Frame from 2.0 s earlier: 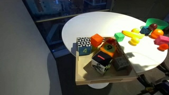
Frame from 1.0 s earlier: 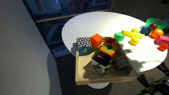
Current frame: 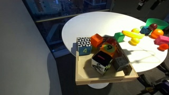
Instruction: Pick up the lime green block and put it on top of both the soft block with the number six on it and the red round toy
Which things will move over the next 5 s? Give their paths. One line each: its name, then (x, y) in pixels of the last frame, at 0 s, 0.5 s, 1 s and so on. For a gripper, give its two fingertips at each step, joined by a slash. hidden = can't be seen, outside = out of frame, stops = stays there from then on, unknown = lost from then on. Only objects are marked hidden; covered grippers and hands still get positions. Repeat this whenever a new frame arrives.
lime green block: (119, 37) (119, 37) (119, 37) (119, 37) (119, 37) (119, 37) (119, 37) (119, 37) (119, 36) (118, 33) (116, 30)
gripper: (152, 10)/(139, 10) (143, 18)/(131, 19) (138, 23)/(127, 25) (137, 23)/(126, 25) (135, 25)/(125, 27) (129, 30)/(119, 32) (125, 31)/(115, 33) (122, 33)/(113, 35) (120, 34)/(114, 35) (118, 31)/(113, 32) (117, 28)/(111, 29)

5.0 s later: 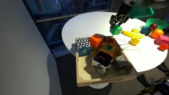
lime green block: (116, 30) (115, 30) (115, 34) (115, 36) (114, 38) stops
gripper: (117, 28)/(111, 29) (116, 28)/(110, 29) (116, 31)/(110, 33) (115, 33)/(109, 35) (113, 35)/(107, 37) (115, 35)/(106, 38) (116, 34)/(106, 38) (115, 32)/(106, 35) (120, 27)/(111, 29) (130, 19)/(120, 20) (145, 14)/(135, 15)

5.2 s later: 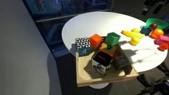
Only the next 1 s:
gripper: (154, 14)/(143, 16) outside/(168, 15) outside

